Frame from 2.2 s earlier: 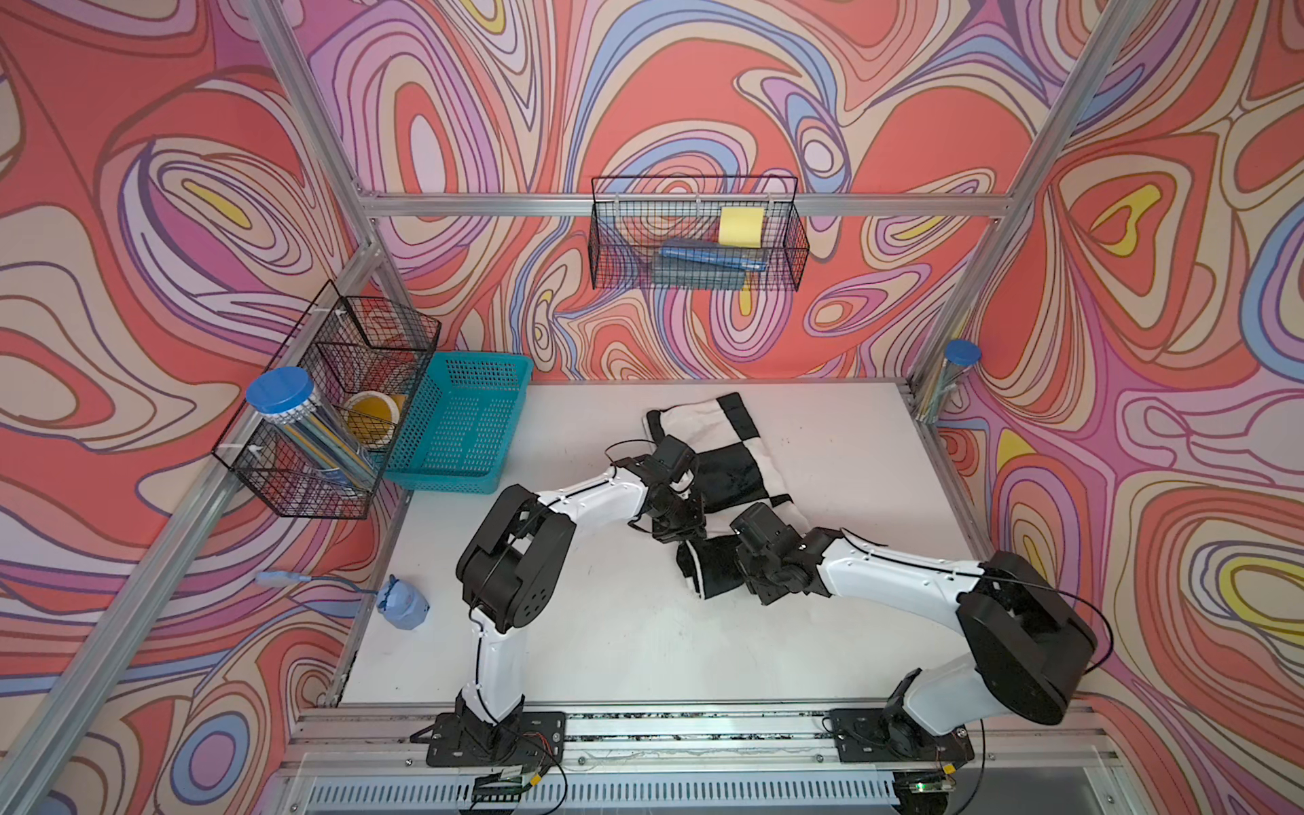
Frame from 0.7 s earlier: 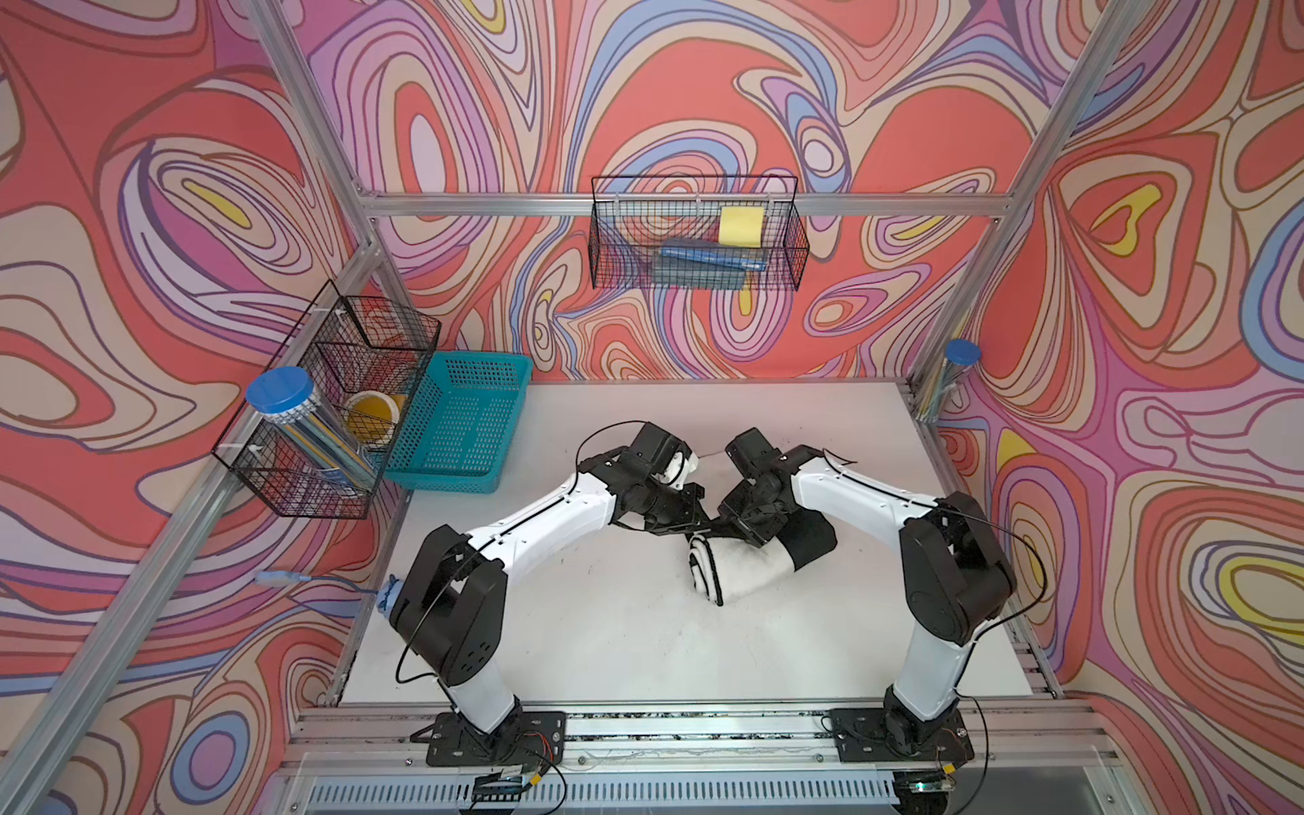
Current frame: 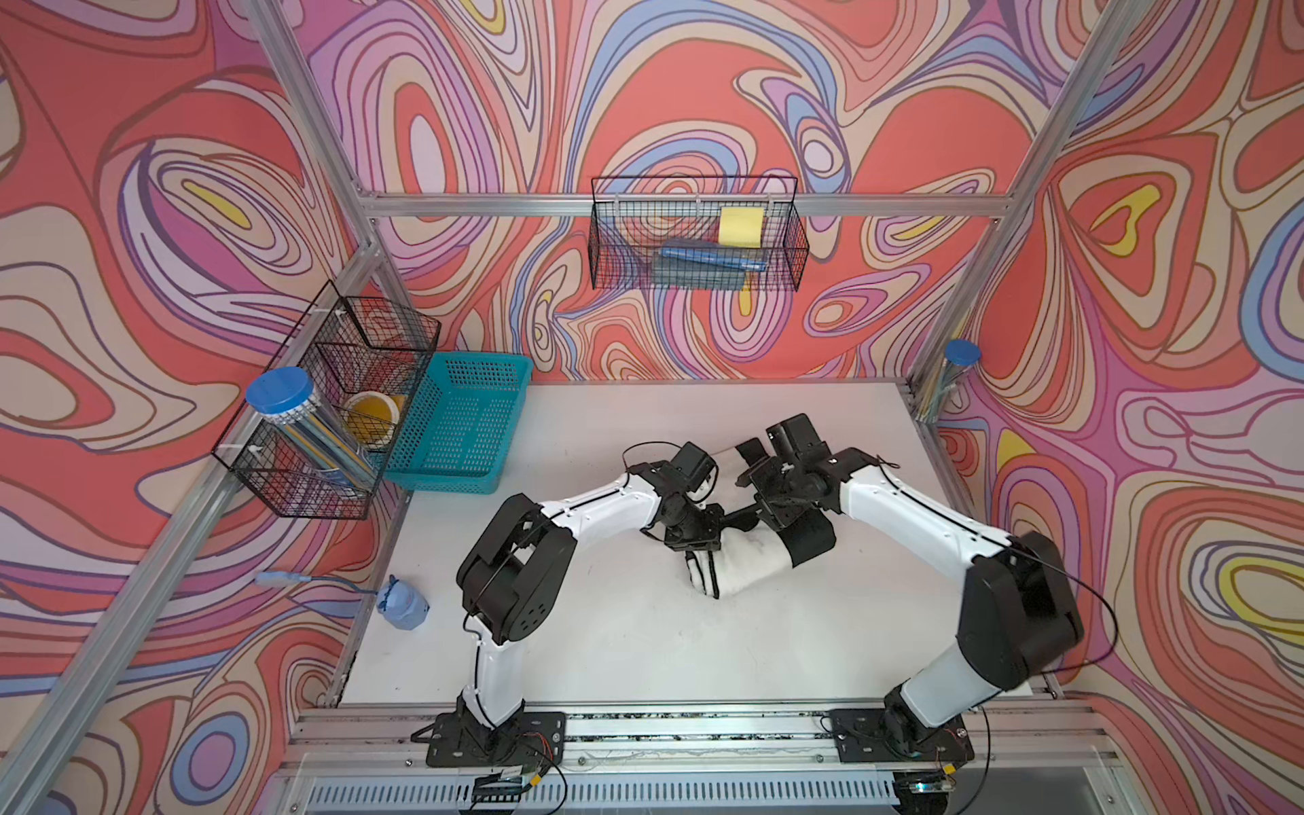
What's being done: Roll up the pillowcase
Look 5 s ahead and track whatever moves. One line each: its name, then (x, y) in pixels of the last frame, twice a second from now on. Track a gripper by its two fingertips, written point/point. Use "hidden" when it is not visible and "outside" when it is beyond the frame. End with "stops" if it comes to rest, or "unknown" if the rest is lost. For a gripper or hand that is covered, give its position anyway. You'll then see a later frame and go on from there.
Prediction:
black and white pillowcase: (754, 530) (754, 530) (754, 530) (758, 544) (760, 579) (739, 554) (729, 542) (720, 535) (712, 532) stops
robot's left gripper: (719, 547)/(719, 547) (718, 546)/(718, 546) (721, 548)/(721, 548) (719, 537)/(719, 537) (715, 541)/(715, 541) (712, 551)/(712, 551) (708, 559)/(708, 559) (691, 567)/(691, 567) (659, 519)/(664, 518) (706, 530)/(708, 530) (676, 539)/(676, 539)
robot's right gripper: (740, 485)/(759, 513) (770, 552)/(797, 599) (754, 551)/(773, 587) (773, 568)/(775, 572) (794, 609)/(798, 613) (760, 560)/(768, 567) (729, 522)/(748, 536) (704, 514)/(722, 527) (691, 510)/(714, 527) (680, 506)/(705, 525) (677, 505)/(702, 525)

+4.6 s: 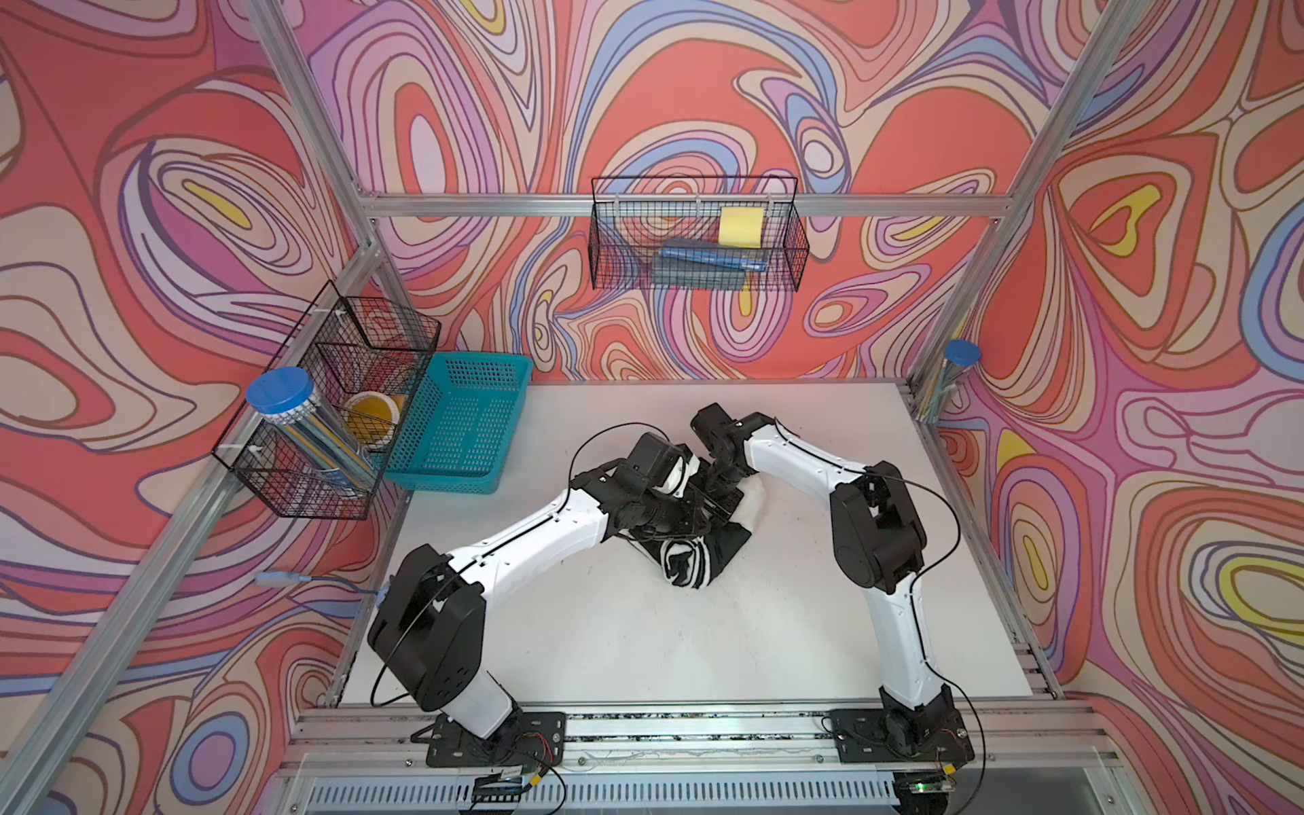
robot's left gripper: (707, 528)/(708, 528) (672, 539)/(672, 539) (665, 532)/(665, 532) (675, 524)/(675, 524) (680, 524)/(680, 524) (685, 530)/(701, 523) (696, 547)/(711, 542) (692, 532)/(714, 527) (705, 539)/(714, 538) stops
robot's right gripper: (680, 506)/(704, 526) (677, 505)/(701, 525) (689, 465)/(712, 489) (718, 514)/(747, 539) (701, 511)/(720, 526) (732, 526)/(738, 528) (738, 524)/(745, 525) (739, 533)/(747, 534) (729, 533)/(750, 539) (734, 529)/(764, 539) (730, 513)/(738, 516)

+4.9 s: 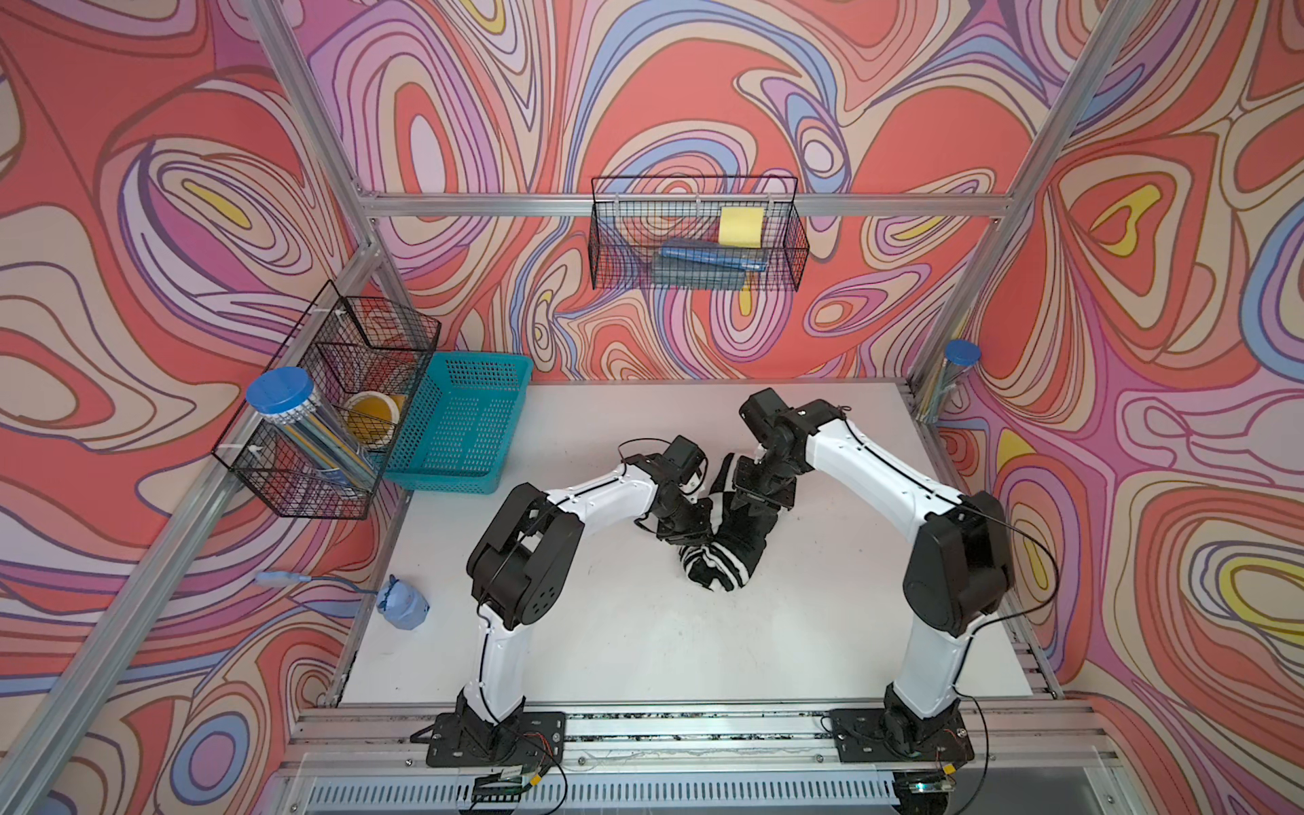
teal plastic basket: (460, 420) (460, 420) (460, 420) (460, 420) (460, 420) (454, 423) (527, 433) (574, 461) (585, 482) stops
robot's left gripper: (706, 544)/(713, 543) (671, 529)/(696, 525) (563, 417)/(599, 417) (500, 424)/(534, 432) (483, 449)/(515, 456) (497, 466)/(512, 468) (562, 475)/(567, 476) (641, 520)/(646, 520) (648, 538)/(653, 538) (638, 542)/(681, 541) (695, 516)/(724, 517)

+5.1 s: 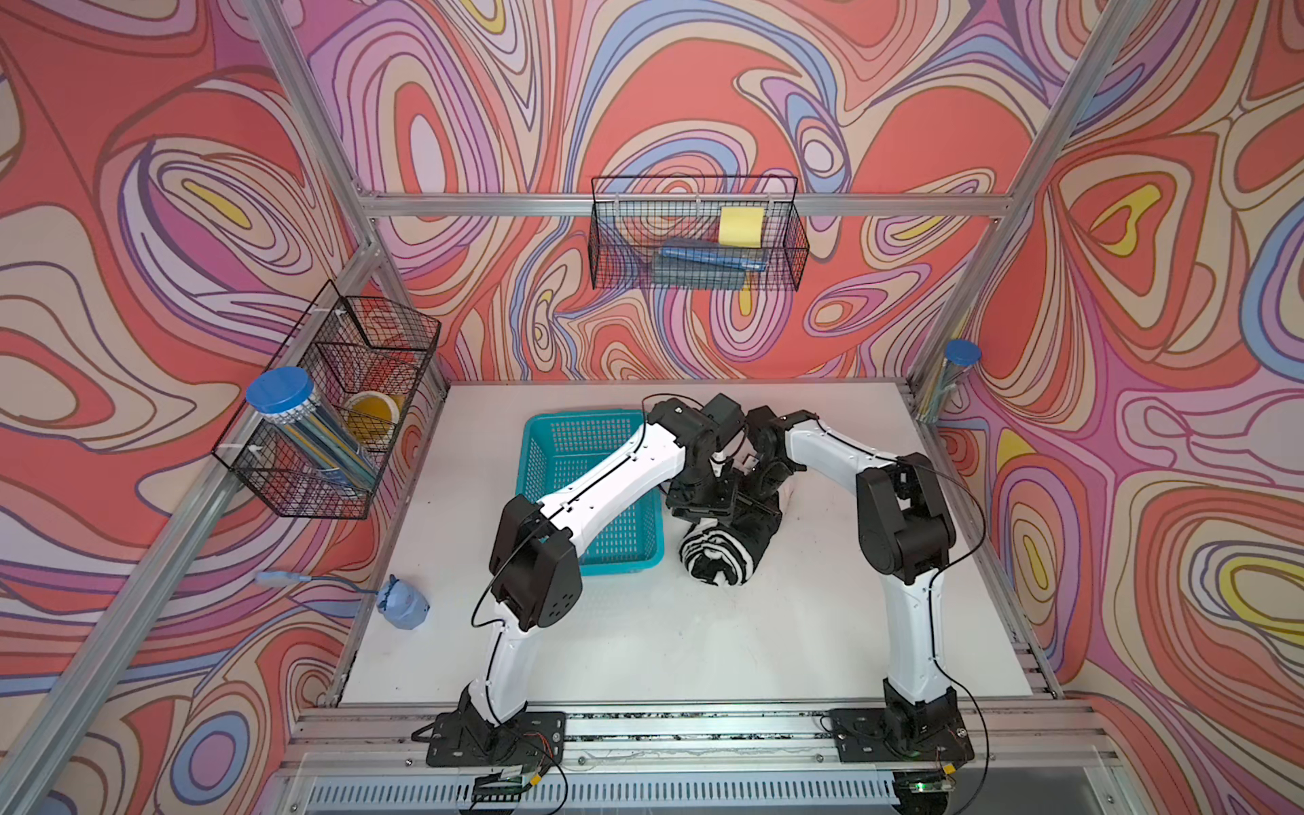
black and white pillowcase: (731, 528) (731, 528) (735, 525) (739, 522) (741, 520) (740, 518) (739, 517) (737, 511) (726, 473) (675, 435) (597, 459)
robot's left gripper: (701, 522)/(728, 524) (705, 522)/(718, 523) (701, 526)/(715, 526) (708, 528)/(720, 527) (709, 526)/(719, 526) (709, 526)/(719, 525) (715, 527)/(724, 525) (713, 526)/(729, 522) (685, 453)/(710, 445) (580, 436)/(606, 428) (523, 463)/(549, 456)
robot's right gripper: (724, 521)/(731, 525) (724, 520)/(732, 524) (725, 520)/(732, 524) (733, 492)/(756, 510) (750, 530)/(783, 553) (748, 511)/(778, 535) (729, 504)/(746, 522) (733, 507)/(741, 516) (721, 463)/(728, 471) (657, 422)/(665, 429) (591, 447)/(599, 454)

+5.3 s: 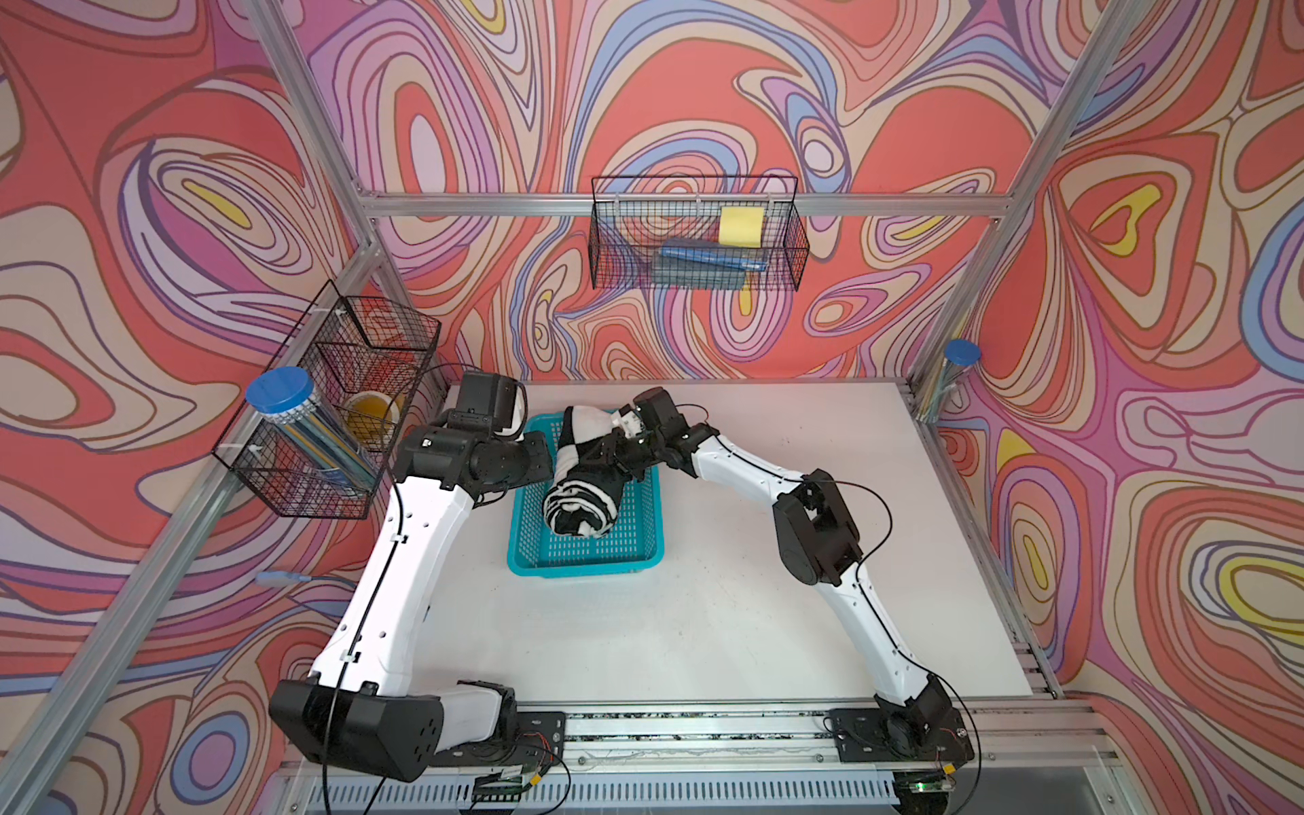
black and white pillowcase: (587, 473) (591, 493) (593, 498) (595, 501) (597, 499) (599, 497) (596, 494) (587, 490) (589, 491) stops
robot's left gripper: (525, 469)/(551, 462) (554, 502)/(576, 494) (574, 512)/(588, 505) (577, 516)/(588, 510) (568, 518)/(595, 504) (495, 444)/(551, 429) (481, 511)/(530, 504) (486, 494)/(533, 487) (489, 487)/(537, 481) (501, 476)/(548, 476) (501, 476)/(549, 476)
robot's right gripper: (581, 462)/(590, 470) (583, 482)/(593, 489) (582, 483)/(606, 494) (585, 466)/(616, 479) (623, 416)/(659, 427) (752, 401)/(806, 404) (801, 460)/(850, 458) (813, 458)/(857, 461) (817, 463)/(861, 466) stops

